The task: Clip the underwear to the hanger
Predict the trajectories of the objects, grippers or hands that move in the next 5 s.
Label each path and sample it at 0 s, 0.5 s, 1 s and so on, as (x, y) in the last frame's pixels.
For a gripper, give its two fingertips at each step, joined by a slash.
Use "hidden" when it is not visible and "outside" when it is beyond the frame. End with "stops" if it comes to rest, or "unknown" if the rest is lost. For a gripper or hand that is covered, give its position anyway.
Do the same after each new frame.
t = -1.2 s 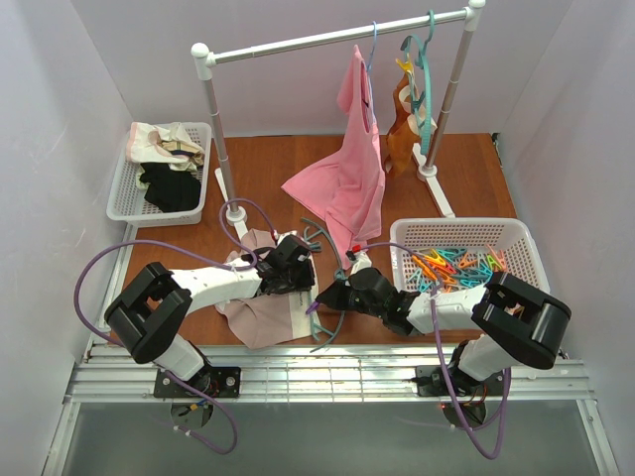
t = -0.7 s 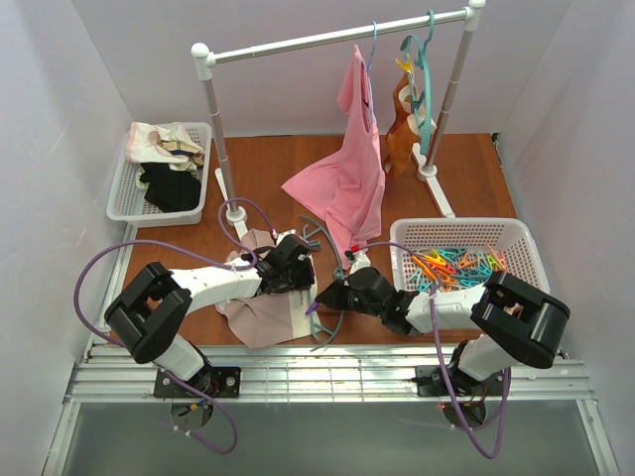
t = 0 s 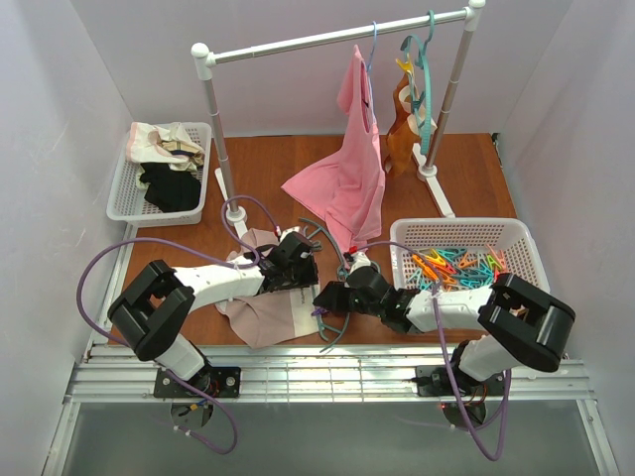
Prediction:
teal hanger: (330, 284) (331, 284) (332, 284) (332, 284) (333, 282) (331, 278) (314, 284) (317, 271) (322, 251) (325, 234) (329, 223)
beige underwear: (271, 290) (272, 289) (274, 289) (275, 289) (276, 287) (274, 281) (257, 288) (268, 289) (283, 283) (293, 271) (301, 262)
purple clothespin: (319, 311) (320, 311) (320, 311) (320, 310) (319, 309) (312, 303) (293, 306) (302, 290) (311, 270) (314, 254) (318, 247)
white basket of clothespins: (468, 263) (473, 263) (477, 264) (497, 259) stops
robot's left gripper: (314, 282)/(318, 281) (303, 276)/(323, 273) (310, 284)/(336, 289) (340, 292)/(363, 299) (350, 294)/(352, 295) (348, 296)/(348, 296) (324, 300)/(324, 300) (331, 260)/(331, 260) (334, 241)/(334, 241) (332, 222)/(332, 222) (338, 212)/(338, 212)
robot's right gripper: (312, 304)/(325, 304) (321, 292)/(338, 291) (357, 285)/(384, 288) (387, 277)/(416, 283) (387, 266)/(418, 269) (385, 264)/(417, 263) (387, 260)/(418, 259) (352, 264)/(376, 257) (327, 249)/(342, 245) (320, 248)/(334, 246) (314, 255)/(326, 253)

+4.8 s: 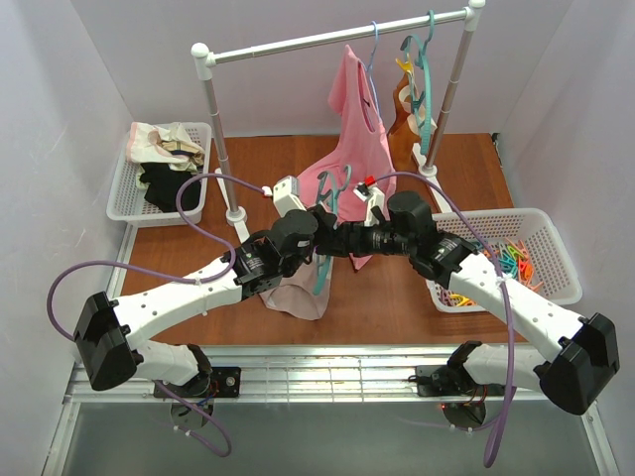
teal hanger: (327, 226) (330, 220) (335, 215) (341, 198) (315, 162) (286, 132) (277, 113) (276, 112) (273, 113) (277, 114) (278, 110)
beige underwear: (298, 266) (308, 257) (322, 249) (332, 234) (322, 195) (289, 171) (287, 148) (284, 146) (283, 157) (285, 164) (284, 156)
purple clothespin: (316, 249) (324, 244) (342, 239) (349, 224) (326, 188) (294, 157) (285, 138) (283, 138) (278, 139) (281, 136) (285, 131)
teal clothespin: hidden hidden hidden hidden (304, 115) (279, 101) (272, 81) (270, 79) (263, 89) (260, 96) (254, 90)
robot's left gripper: (338, 214)/(338, 214) (338, 210)/(338, 210) (338, 211)/(338, 210) (302, 228)/(323, 222) (279, 254)/(301, 249) (271, 259)/(294, 254) (268, 260)/(291, 256) (265, 258)/(289, 255) (263, 259)/(287, 255) (257, 260)/(286, 255) (244, 260)/(275, 254)
robot's right gripper: (315, 253)/(328, 250) (323, 255)/(327, 254) (335, 253)/(335, 253) (335, 236)/(335, 236) (306, 204)/(306, 204) (270, 166)/(270, 166) (265, 142)/(265, 142) (261, 147)/(261, 147) (259, 142)/(279, 141) (318, 152)/(350, 139) (417, 177)/(456, 176)

